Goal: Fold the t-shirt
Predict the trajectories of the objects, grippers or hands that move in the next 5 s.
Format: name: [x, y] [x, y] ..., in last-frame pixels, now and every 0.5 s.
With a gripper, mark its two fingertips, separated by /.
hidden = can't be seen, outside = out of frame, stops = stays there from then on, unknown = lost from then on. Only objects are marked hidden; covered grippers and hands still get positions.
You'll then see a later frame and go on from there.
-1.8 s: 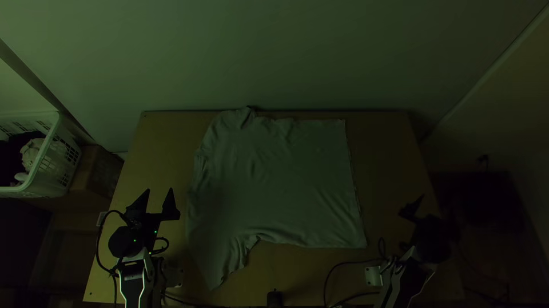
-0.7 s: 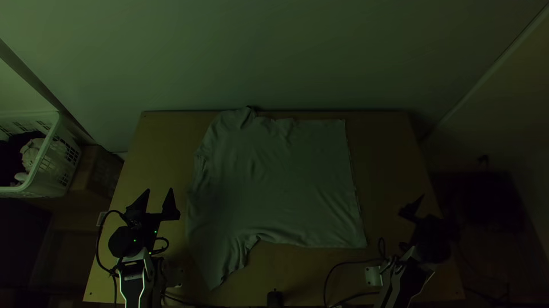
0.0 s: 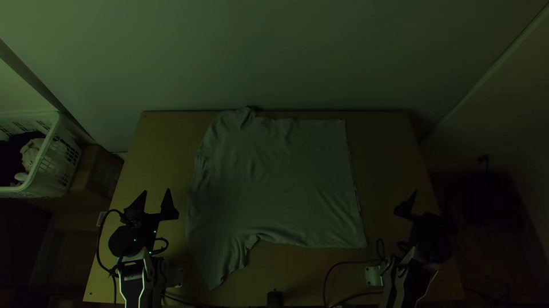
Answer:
robot's left gripper: [145, 191]/[171, 189] [132, 171]/[160, 169] [123, 117]/[153, 116] [150, 86]/[177, 87] [182, 95]/[205, 96] [195, 105]/[215, 106] [202, 112]/[222, 114] [205, 117]/[224, 120] [206, 116]/[225, 119] [202, 110]/[221, 112] [200, 110]/[220, 112]
robot's right gripper: [414, 189]/[444, 198] [424, 161]/[458, 168] [423, 110]/[459, 113] [386, 81]/[417, 82] [357, 93]/[382, 95] [343, 104]/[366, 107] [341, 107]/[363, 110] [340, 109]/[362, 112] [338, 112]/[358, 116] [334, 119]/[353, 124] [334, 116]/[352, 122]

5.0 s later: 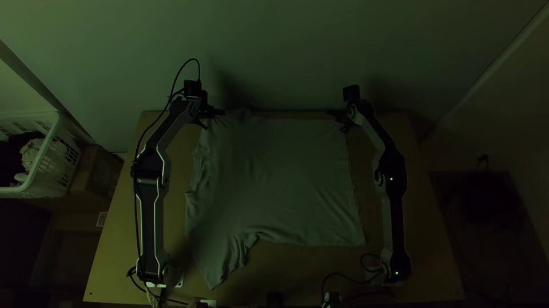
light gray t-shirt: [269, 186] [269, 183] [269, 182] [269, 186] [269, 190] [269, 197] [269, 200] stops
robot's left gripper: [200, 110]/[220, 112] [195, 109]/[216, 110] [191, 115]/[212, 115] [197, 122]/[197, 122] [192, 131]/[192, 131] [188, 146]/[188, 146] [190, 164]/[190, 164] [177, 172]/[200, 172] [174, 189]/[198, 192] [167, 227]/[193, 229] [176, 247]/[201, 242]
robot's right gripper: [334, 116]/[352, 122] [335, 107]/[354, 113] [338, 111]/[358, 115] [341, 116]/[362, 121] [345, 124]/[367, 127] [347, 137]/[370, 140] [345, 157]/[367, 159] [352, 157]/[375, 162] [355, 182]/[380, 184] [359, 198]/[385, 200] [358, 203]/[384, 205]

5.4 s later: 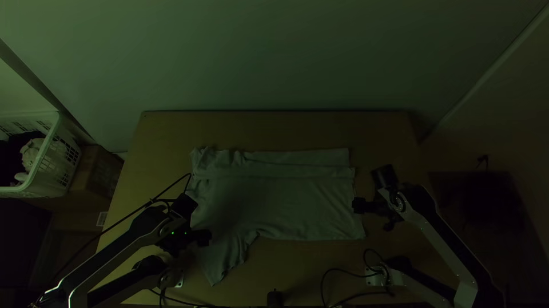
light gray t-shirt: [269, 201] [269, 201] [269, 201] [269, 200] [269, 199] [269, 195] [270, 188] [270, 177] [269, 174] stops
robot's left gripper: [182, 248]/[208, 245] [184, 245]/[209, 244] [182, 241]/[207, 242] [182, 231]/[206, 231] [178, 229]/[203, 229] [173, 217]/[197, 215] [171, 204]/[196, 201] [170, 174]/[194, 172] [174, 164]/[197, 161] [183, 152]/[204, 149] [188, 151]/[205, 146]
robot's right gripper: [357, 207]/[383, 209] [353, 216]/[378, 218] [352, 223]/[376, 224] [351, 228]/[376, 229] [346, 234]/[370, 232] [347, 227]/[370, 225] [346, 200]/[370, 199] [346, 179]/[370, 179] [341, 161]/[364, 161] [341, 143]/[362, 146] [355, 114]/[377, 121]

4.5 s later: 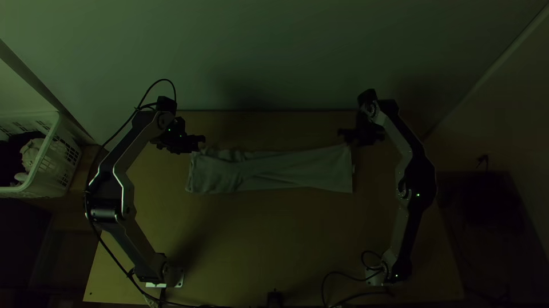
light gray t-shirt: [270, 170] [270, 170] [270, 170] [270, 170] [268, 171] [267, 171] [258, 171] [237, 171] [217, 170] [227, 170] [244, 170]
robot's left gripper: [183, 152]/[204, 149] [188, 151]/[205, 146] [176, 164]/[188, 158] [182, 173]/[192, 170] [201, 172]/[210, 171] [209, 171]/[224, 172] [187, 172]/[204, 170] [146, 168]/[167, 167] [140, 160]/[163, 163] [181, 152]/[204, 159] [221, 154]/[243, 161]
robot's right gripper: [341, 143]/[362, 146] [355, 114]/[377, 121] [363, 108]/[386, 117] [359, 113]/[381, 122] [355, 118]/[377, 127] [354, 126]/[377, 135] [362, 109]/[383, 119] [368, 106]/[391, 113] [378, 111]/[401, 119] [389, 116]/[412, 125] [390, 130]/[414, 139]

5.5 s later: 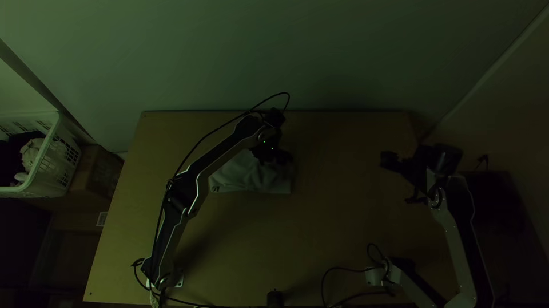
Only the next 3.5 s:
robot's left gripper: [266, 160]/[286, 167] [268, 149]/[289, 150] [207, 111]/[231, 110] [128, 109]/[157, 106] [125, 156]/[154, 153] [130, 181]/[158, 178] [136, 190]/[162, 185] [135, 190]/[162, 185]
robot's right gripper: [380, 150]/[402, 157] [371, 150]/[393, 156] [389, 115]/[418, 117] [424, 100]/[463, 99] [415, 159]/[454, 157] [399, 177]/[431, 177] [386, 185]/[412, 189] [386, 188]/[412, 193]

